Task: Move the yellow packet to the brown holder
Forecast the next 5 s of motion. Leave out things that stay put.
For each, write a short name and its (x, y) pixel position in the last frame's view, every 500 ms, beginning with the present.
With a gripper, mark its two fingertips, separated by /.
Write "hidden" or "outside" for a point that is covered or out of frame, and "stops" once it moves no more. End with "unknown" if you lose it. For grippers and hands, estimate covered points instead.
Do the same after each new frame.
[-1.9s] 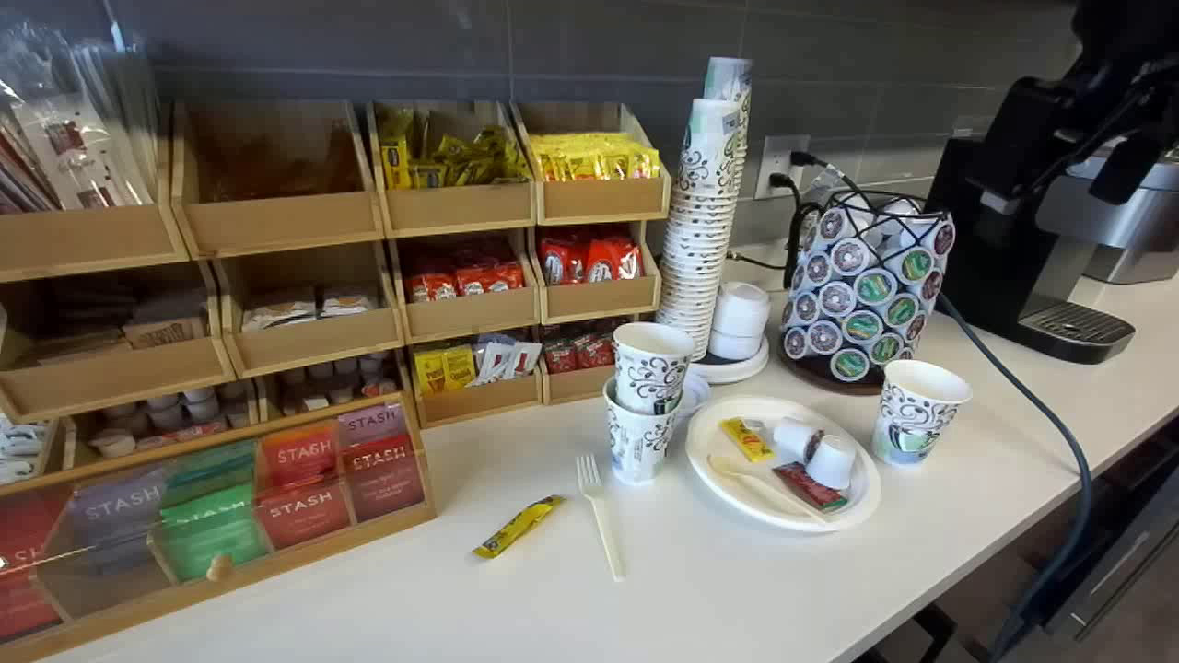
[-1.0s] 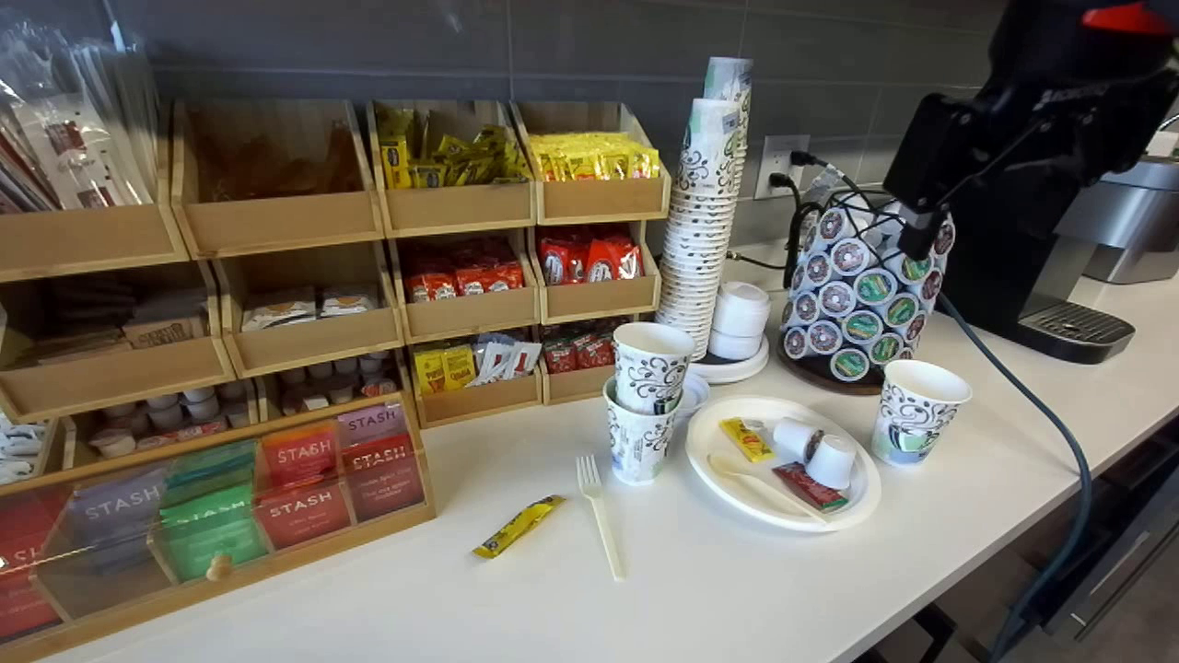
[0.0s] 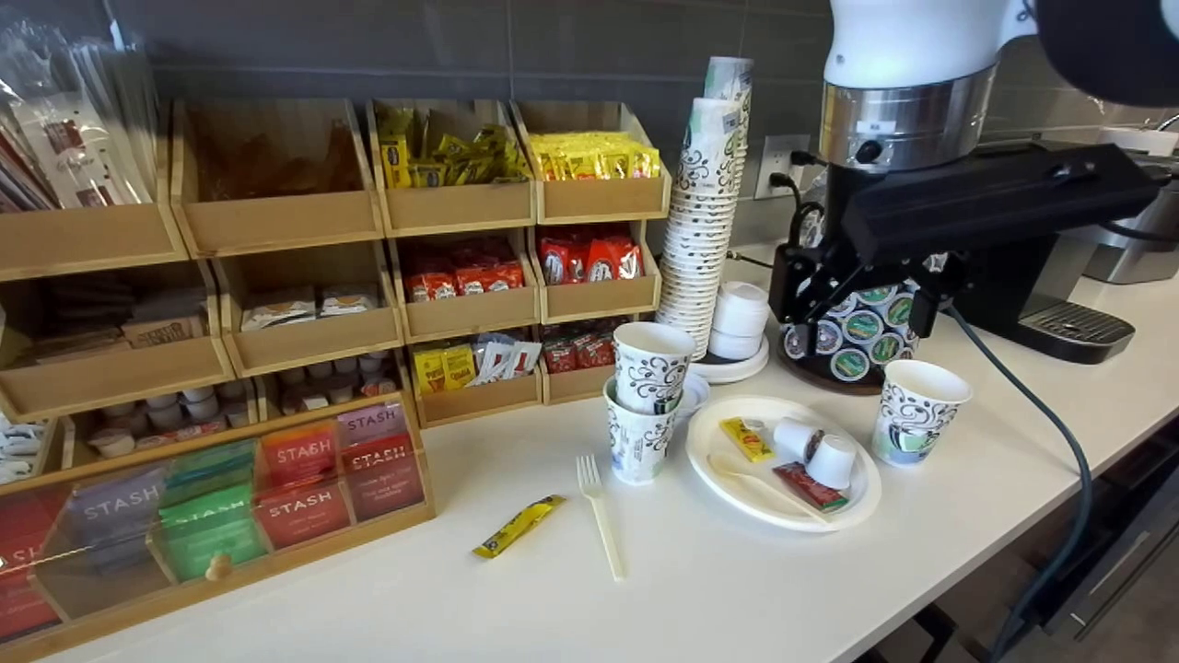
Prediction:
gripper: (914, 332)/(812, 350) (906, 323)/(805, 341) (836, 396)/(759, 414) (818, 409)/(746, 429) (798, 416)/(749, 431) (773, 437)/(730, 455) (762, 425)/(718, 440) (769, 434)/(728, 451) (756, 429)/(722, 443) (760, 426)/(728, 439) (753, 435)/(739, 441)

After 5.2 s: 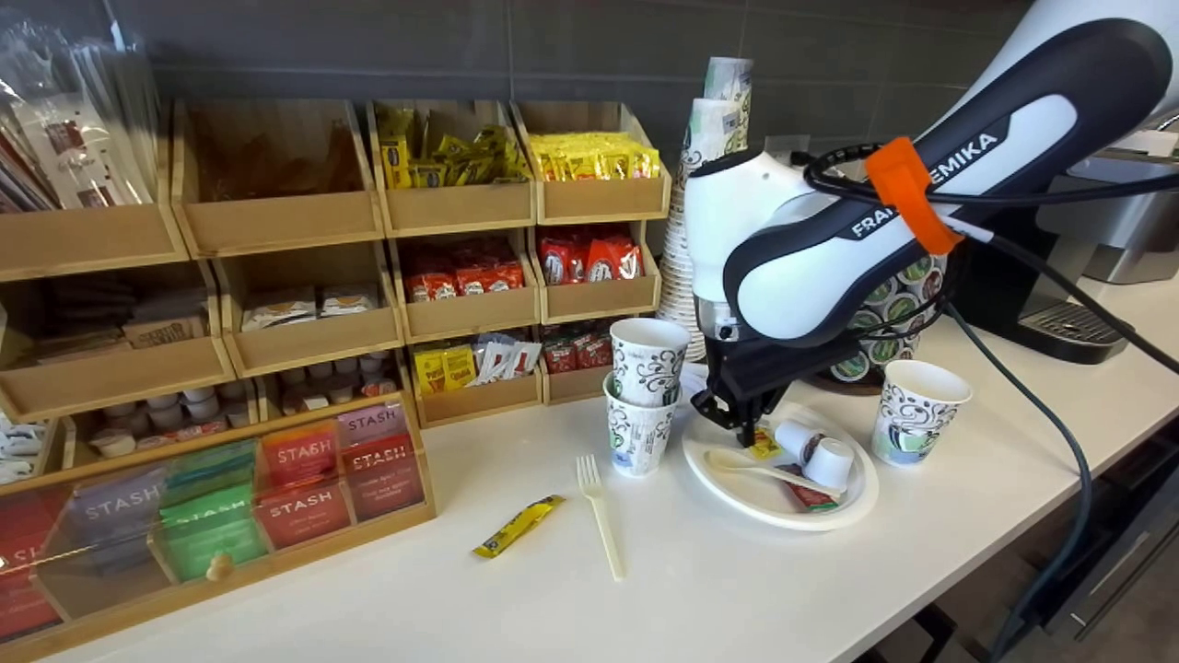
yellow packet: (755, 438) (754, 433) (751, 405) (743, 369) (716, 307) (700, 256) (692, 217) (684, 183) (679, 168) (675, 149) (672, 129)
gripper: (747, 440)/(746, 441) (743, 435)/(743, 435) (767, 393)/(766, 393) (751, 361)/(750, 361) (725, 298)/(724, 298) (710, 251)/(709, 251) (704, 215)/(703, 214) (692, 172)/(692, 171) (690, 169)/(689, 168) (692, 125)/(692, 125) (670, 114)/(670, 113)

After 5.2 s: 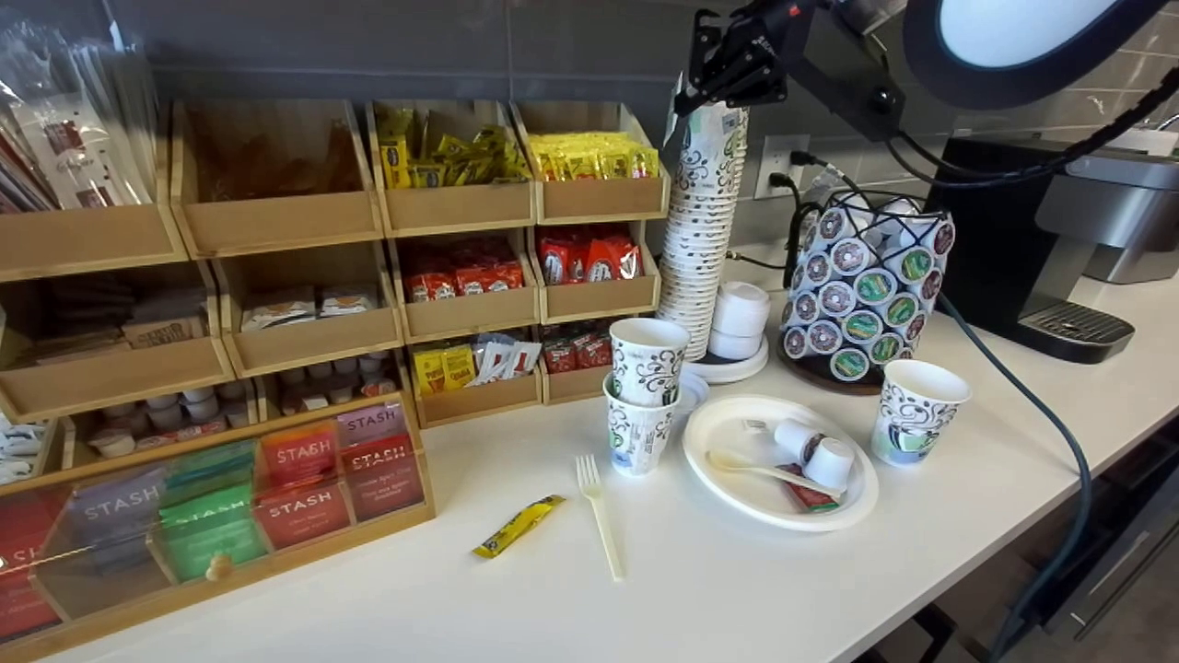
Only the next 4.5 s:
yellow packet: (670, 122) (633, 126) (595, 130) (588, 146) (594, 152) stops
gripper: (681, 107)/(680, 107) (637, 102)/(636, 102) (599, 110)/(599, 110) (594, 132)/(593, 132) (599, 138)/(598, 137) (598, 152)/(597, 152) (600, 156)/(578, 149) (624, 152)/(564, 126) (649, 142)/(581, 104) (756, 168)/(697, 139)

